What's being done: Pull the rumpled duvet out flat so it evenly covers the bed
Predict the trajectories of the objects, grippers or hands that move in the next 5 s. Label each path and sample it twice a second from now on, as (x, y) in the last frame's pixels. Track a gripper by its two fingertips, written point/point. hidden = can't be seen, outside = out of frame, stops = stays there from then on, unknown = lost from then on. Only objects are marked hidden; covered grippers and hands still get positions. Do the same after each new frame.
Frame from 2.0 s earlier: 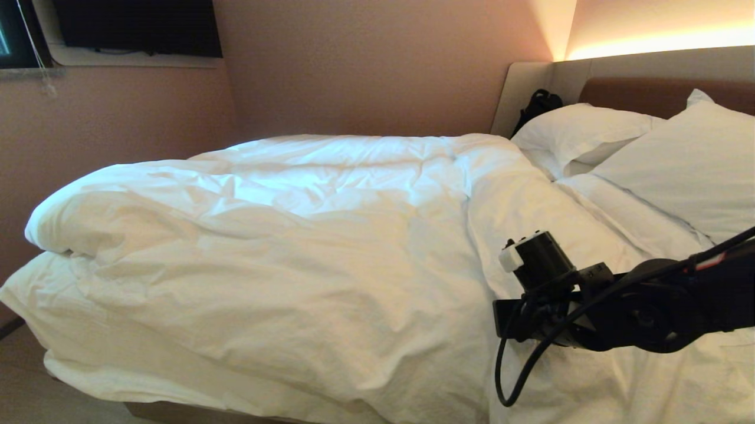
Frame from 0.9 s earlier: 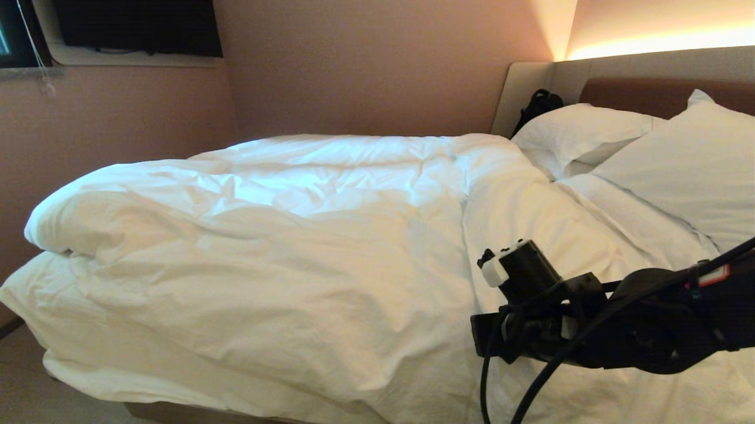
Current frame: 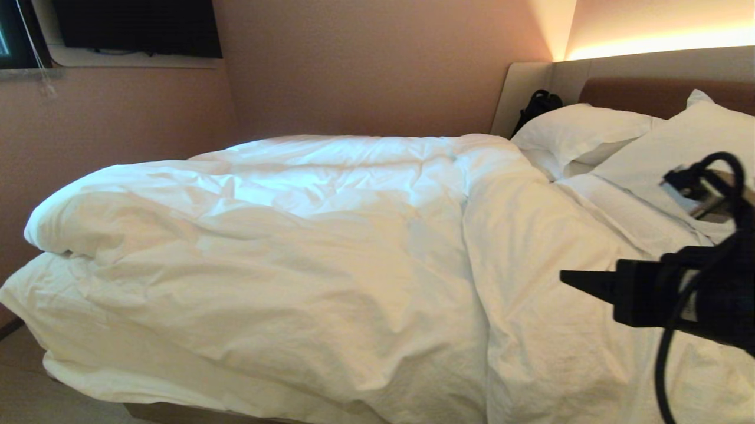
white duvet: (385, 271) (385, 271) (385, 271) (385, 271) (385, 271) (385, 271) (385, 271) (390, 269) (397, 268) (413, 267) (452, 265)
robot's right gripper: (553, 264)/(593, 265) outside outside stops

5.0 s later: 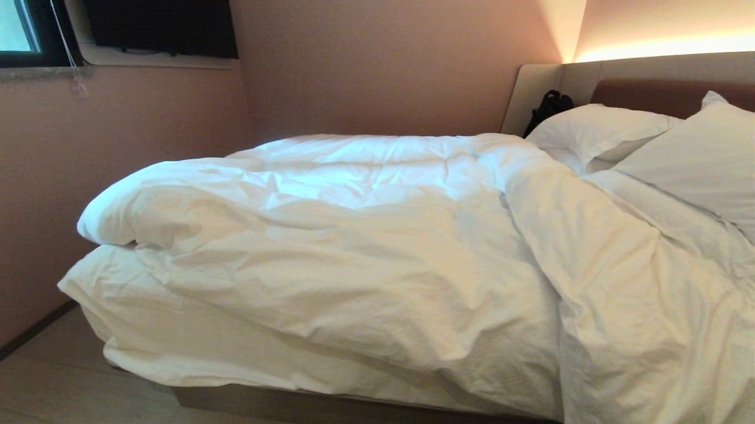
white duvet: (452, 265) (482, 257) (500, 249) (518, 241) (532, 236) (544, 233) (555, 230) (559, 229) (561, 229) (558, 239) (552, 251)

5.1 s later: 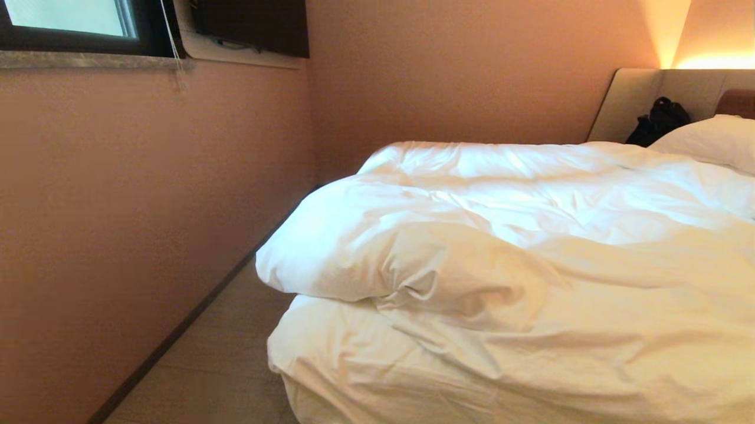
white duvet: (551, 253) (550, 254) (550, 254) (552, 251) (553, 249) (557, 248) (563, 247) stops

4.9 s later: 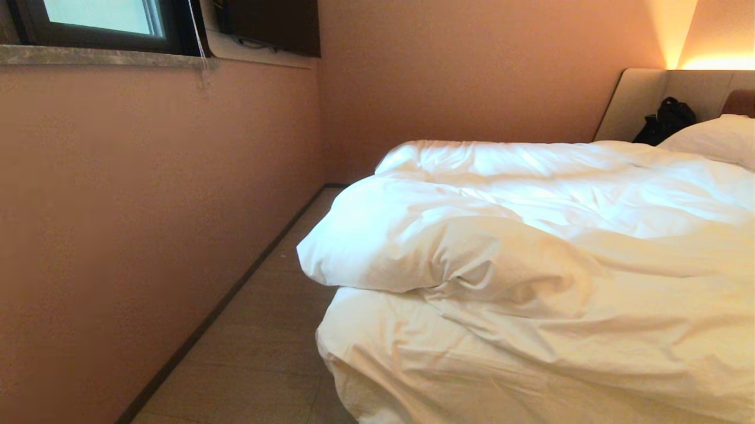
robot's left gripper: outside outside (102, 327)/(104, 327) (211, 246)/(212, 245) (269, 241)/(270, 240) (306, 247)/(307, 247) (315, 248)/(316, 248) (323, 253)/(340, 254) (324, 257)/(355, 266) (324, 260)/(358, 278) (325, 254)/(360, 278)

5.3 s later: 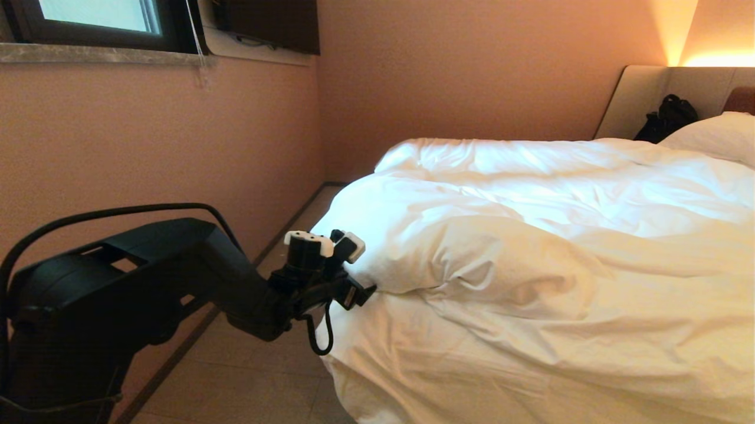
robot's left gripper: (333, 257)/(368, 283) (337, 246)/(371, 270) (343, 245)/(368, 263) (353, 240)/(354, 241) (345, 166)/(346, 167) (368, 134)/(370, 135) (433, 170)/(434, 171) (453, 207)/(455, 208) (450, 199)/(468, 212) (437, 178)/(474, 203) (373, 157)/(425, 174)

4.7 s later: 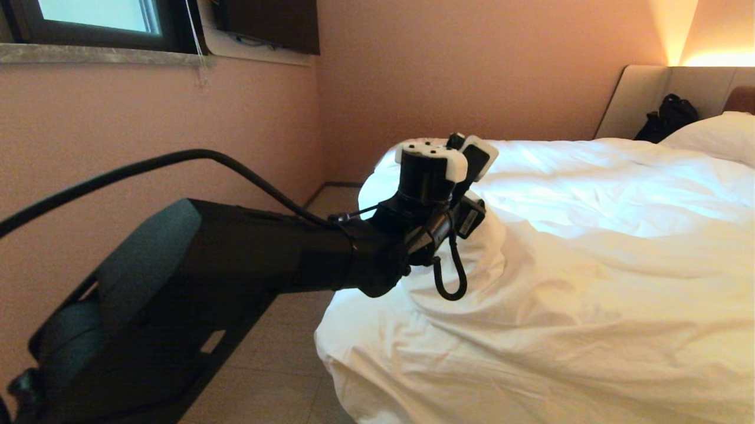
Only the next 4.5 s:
robot's left gripper: (429, 169)/(472, 195) (341, 174)/(393, 186) (304, 253)/(355, 261) (322, 282)/(368, 299) (341, 285)/(384, 306) (362, 291)/(395, 309) (381, 283)/(382, 284) (390, 272)/(391, 272) (394, 273)/(395, 274) (399, 264)/(400, 264)

